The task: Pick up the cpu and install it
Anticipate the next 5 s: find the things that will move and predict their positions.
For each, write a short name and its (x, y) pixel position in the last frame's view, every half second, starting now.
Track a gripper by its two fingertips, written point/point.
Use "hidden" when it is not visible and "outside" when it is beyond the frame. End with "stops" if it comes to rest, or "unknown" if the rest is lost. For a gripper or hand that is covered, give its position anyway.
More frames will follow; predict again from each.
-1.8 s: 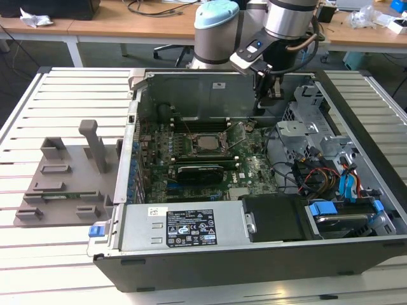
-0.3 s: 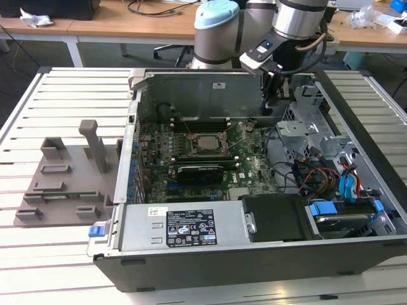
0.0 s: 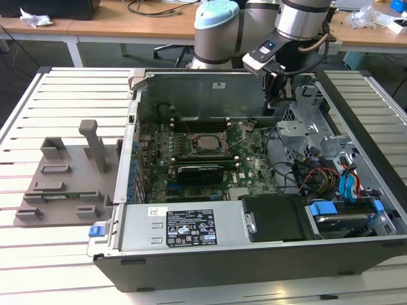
gripper: (267, 115)/(267, 115) (266, 118)/(266, 118) (264, 122)/(264, 122) (263, 125)/(263, 125) (261, 127)/(261, 127) (255, 129)/(255, 129) (252, 130)/(252, 130) (247, 131)/(247, 131) (246, 131)/(246, 131) (242, 131)/(242, 131) (237, 131)/(237, 131)

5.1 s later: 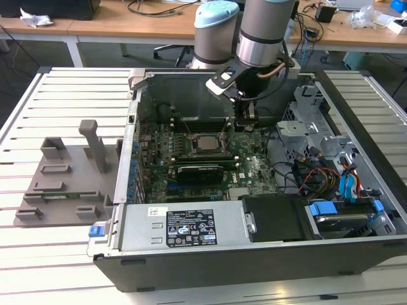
metal CPU socket retention frame: (226, 133) (226, 133) (225, 133) (224, 133) (220, 136) (214, 139) (209, 142) stops
gripper: (236, 131)/(236, 131) (235, 131)/(235, 131) (233, 131)/(233, 131) (232, 131)/(232, 131) (229, 132)/(229, 131) (228, 132)/(228, 131) (226, 132)/(226, 132) (225, 132)/(225, 132) (224, 132)/(224, 132) stops

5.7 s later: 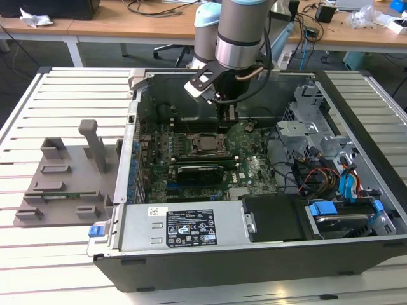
gripper: (221, 133)/(220, 133) (220, 133)/(220, 133) (220, 134)/(219, 133) (219, 134)/(219, 134) (218, 134)/(218, 134) (217, 134)/(217, 134) (217, 134)/(217, 134) (216, 134)/(216, 134) (214, 136)/(214, 136) (210, 139)/(210, 139) (208, 140)/(208, 140)

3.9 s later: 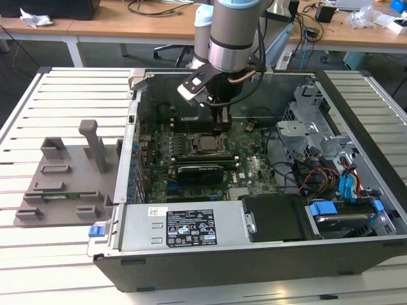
gripper: (215, 135)/(215, 135) (211, 139)/(211, 138) (208, 140)/(208, 140) (205, 140)/(205, 140) (204, 140)/(204, 140) (203, 141)/(203, 141) (202, 141)/(202, 141) (201, 141)/(201, 141) (200, 141)/(200, 141) (199, 143)/(199, 143) (200, 145)/(200, 144)

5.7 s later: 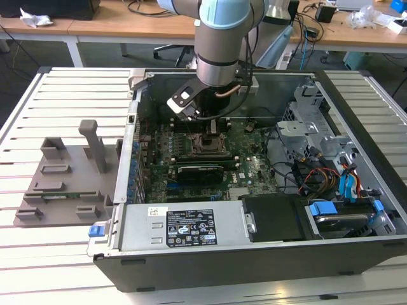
gripper: (206, 144)/(206, 144) (206, 141)/(206, 141) (207, 139)/(206, 139) (207, 137)/(207, 137) (207, 134)/(207, 134) (208, 129)/(208, 129) stops

